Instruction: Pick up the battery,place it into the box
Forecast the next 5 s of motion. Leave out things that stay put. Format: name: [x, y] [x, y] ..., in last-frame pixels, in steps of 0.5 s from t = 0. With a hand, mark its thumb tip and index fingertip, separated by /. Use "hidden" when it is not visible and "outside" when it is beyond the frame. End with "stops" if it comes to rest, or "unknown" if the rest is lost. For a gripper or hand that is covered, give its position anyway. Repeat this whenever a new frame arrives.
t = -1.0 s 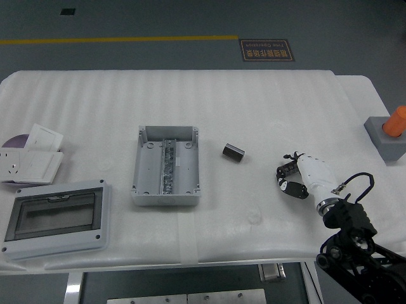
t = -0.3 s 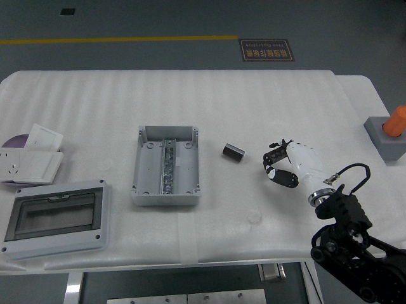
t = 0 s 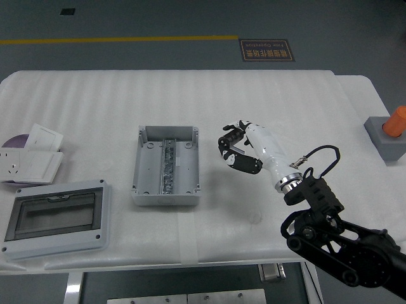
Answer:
black cylindrical battery with printed label: [231, 139] [173, 163] [168, 167] [173, 163] [168, 182] stops
white five-fingered robot hand: [220, 148]/[223, 129] [165, 175]/[162, 155] [159, 178]/[154, 152] [164, 177]/[159, 148] [164, 186]/[160, 144] [213, 152]/[221, 116] [222, 164]/[228, 133] [223, 164]/[229, 138] [227, 157]/[230, 142] [227, 158]/[230, 146] [228, 160]/[230, 147]

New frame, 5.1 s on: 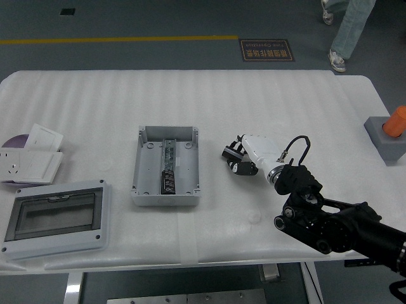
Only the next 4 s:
dark cylindrical battery with grey stripe: [233, 155] [233, 155] [228, 142] [186, 144] [190, 165] [184, 171] stops
white five-fingered robot hand: [228, 160]/[230, 147] [230, 159]/[229, 148] [224, 148]/[223, 135] [182, 151]/[180, 135] [177, 163]/[172, 130] [197, 150]/[205, 107] [255, 113]/[279, 71] [313, 82]/[348, 50] [332, 74]/[355, 52]

